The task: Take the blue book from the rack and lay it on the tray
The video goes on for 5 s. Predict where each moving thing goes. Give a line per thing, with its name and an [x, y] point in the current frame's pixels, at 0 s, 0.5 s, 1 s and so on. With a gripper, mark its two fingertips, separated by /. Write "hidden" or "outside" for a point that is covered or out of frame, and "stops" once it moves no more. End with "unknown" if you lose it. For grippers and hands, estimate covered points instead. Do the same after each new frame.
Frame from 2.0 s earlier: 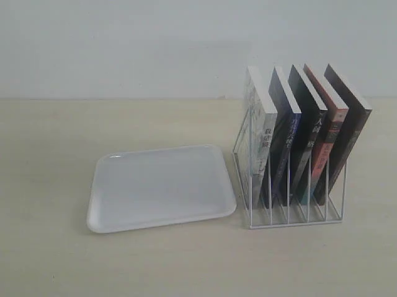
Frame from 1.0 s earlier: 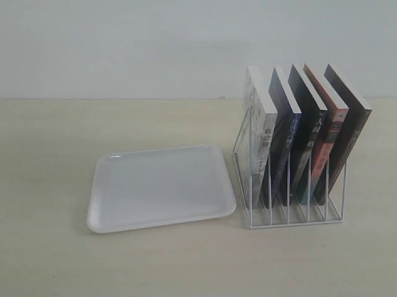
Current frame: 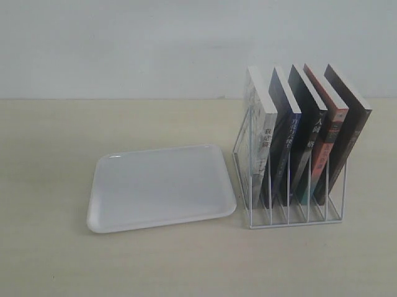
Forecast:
dark brown book: [339, 133] [339, 133] [339, 133] [339, 133] [339, 133] [339, 133] [339, 133] [343, 117] [348, 91] [352, 81] [353, 95]
robot's right gripper: outside outside [389, 50]/outside [348, 79]/[371, 82] [331, 93]/[360, 91] [333, 80]/[362, 77] [337, 84]/[366, 80] [334, 99]/[353, 97] [343, 89]/[351, 88] [366, 30]/[374, 30] [366, 31]/[374, 30]

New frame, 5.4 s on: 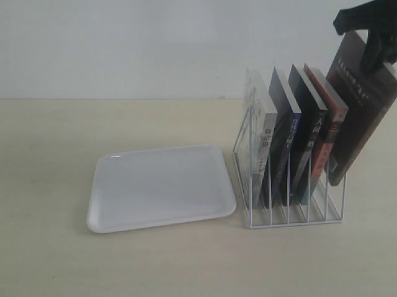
blue book: [279, 136] [279, 136] [275, 136] [271, 137] [275, 136] stops
dark brown book: [353, 106] [349, 130] [345, 144] stops
black book with white lettering: [300, 134] [300, 134] [296, 134] [292, 134] [296, 134] [297, 134] [297, 134] [297, 132] [299, 121] [300, 110] [302, 98]
robot's right gripper: [362, 67]/[369, 66] [344, 106]/[351, 105] [337, 108]/[363, 104] [338, 48]/[372, 45] [301, 39]/[330, 41] [282, 64]/[312, 61] [285, 81]/[312, 77] [289, 84]/[310, 81] [287, 95]/[308, 91] [295, 102]/[301, 101] [307, 42]/[315, 41]

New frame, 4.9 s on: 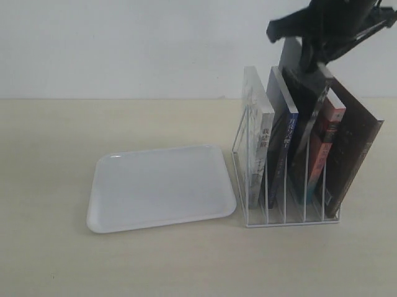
black book with white lettering: [301, 101] [305, 86] [308, 100] [305, 137] [300, 140] stops
robot's right gripper: [301, 70]/[308, 69] [318, 16]/[327, 15] [310, 63]/[317, 61] [303, 101]/[310, 99] [290, 109]/[308, 106] [291, 37]/[310, 36] [267, 59]/[285, 60] [262, 82]/[279, 82] [266, 88]/[283, 88] [268, 88]/[285, 88] [267, 100]/[282, 99]

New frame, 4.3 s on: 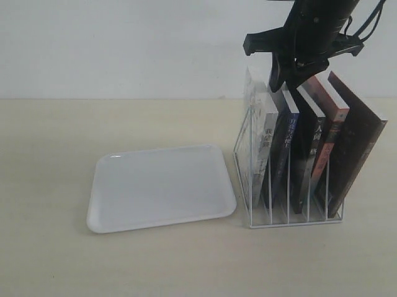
blue book: [279, 136] [280, 133] [281, 130] [282, 127] [292, 76] [302, 26] [239, 0] [166, 53] [176, 113] [146, 107] [114, 123]
robot's right gripper: [268, 88]/[285, 88] [266, 98]/[283, 97] [271, 100]/[278, 100] [274, 89]/[282, 89] [289, 8]/[298, 9] outside outside outside [166, 84]/[175, 82] [114, 50]/[125, 45] [78, 100]/[86, 95]

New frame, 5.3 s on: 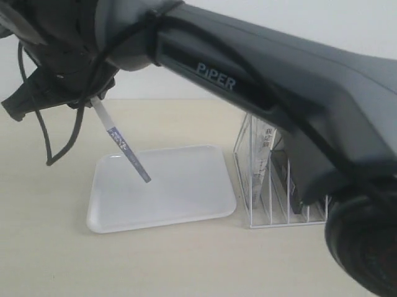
blue book: [118, 136] [141, 126] [165, 122] [197, 130] [185, 142] [180, 141] [179, 122] hidden hidden [154, 195] [154, 195]
robot's right gripper: [86, 102]/[94, 97] [116, 93]/[124, 89] [129, 95]/[137, 91] [169, 100]/[176, 94] [154, 114]/[161, 110] [146, 121]/[153, 116] [148, 109]/[154, 104] [127, 105]/[130, 97] [127, 156]/[129, 148] [109, 207]/[130, 174] [100, 153]/[102, 150]

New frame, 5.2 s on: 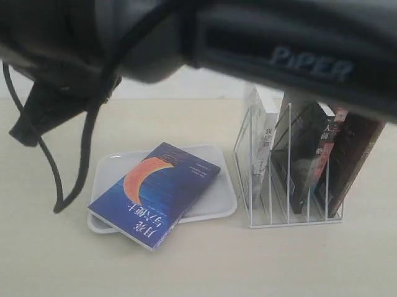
robot's right gripper: [98, 99]/[98, 99] outside outside outside outside outside outside outside outside outside outside

